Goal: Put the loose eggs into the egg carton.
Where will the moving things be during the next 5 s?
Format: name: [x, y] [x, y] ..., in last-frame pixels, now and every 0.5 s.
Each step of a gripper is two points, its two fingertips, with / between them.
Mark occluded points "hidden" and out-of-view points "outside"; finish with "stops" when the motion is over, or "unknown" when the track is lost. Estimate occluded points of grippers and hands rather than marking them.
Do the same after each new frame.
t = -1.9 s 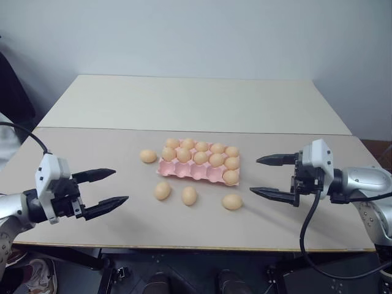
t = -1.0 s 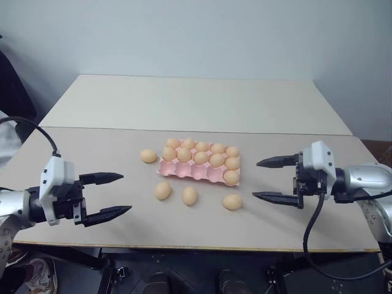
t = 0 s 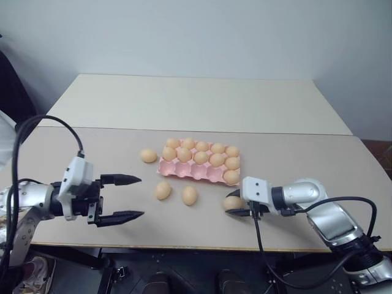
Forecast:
brown egg: [233, 203] [220, 178] [214, 173] [212, 173] [213, 173] [214, 173] [214, 173] hidden hidden [216, 173] [214, 173]
brown egg: [189, 196] [189, 196] [189, 196] [188, 196] [188, 196] [189, 196] [189, 196] [189, 187] [195, 165] [200, 171] [198, 171]
left gripper: [141, 180]/[145, 213] [126, 163]/[134, 192] [118, 159]/[127, 188] [110, 164]/[120, 193] [110, 164]/[119, 194] [122, 171]/[127, 204] [128, 178]/[131, 211] [128, 178]/[131, 211] [130, 173]/[134, 206] [129, 169]/[132, 202] [119, 171]/[124, 201]
right gripper: [226, 197]/[225, 211] [215, 170]/[211, 185] [224, 160]/[218, 181] [257, 164]/[252, 191] [259, 162]/[254, 192] [206, 175]/[202, 204] [188, 181]/[185, 207] [186, 177]/[182, 197] [194, 156]/[187, 173] [211, 146]/[200, 169] [251, 154]/[244, 181]

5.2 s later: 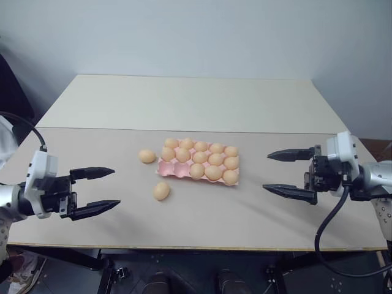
brown egg: [162, 191] [162, 191] [162, 191] [161, 178] [170, 164] [184, 164] [182, 169] stops
left gripper: [115, 171]/[121, 201] [118, 171]/[124, 201] [150, 179]/[162, 201] [159, 169]/[169, 185] [169, 157]/[177, 170] [176, 151]/[186, 166] [150, 146]/[163, 170] [109, 159]/[121, 187] [111, 141]/[129, 164] [123, 142]/[138, 160] [135, 144]/[147, 156]
right gripper: [267, 157]/[262, 186] [266, 156]/[262, 186] [263, 156]/[258, 187] [262, 155]/[257, 186] [262, 153]/[256, 184] [261, 151]/[254, 182] [260, 153]/[253, 184] [260, 155]/[254, 186] stops

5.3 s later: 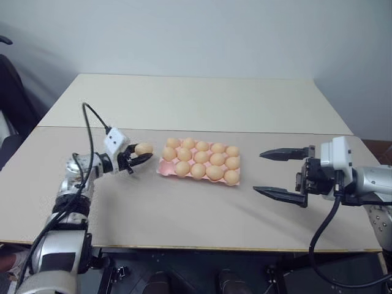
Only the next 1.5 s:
brown egg: [144, 150] [162, 160] [166, 165] [167, 167]
left gripper: [142, 145]/[153, 154] [162, 150]/[171, 165] [143, 152]/[154, 172] [114, 157]/[129, 180]

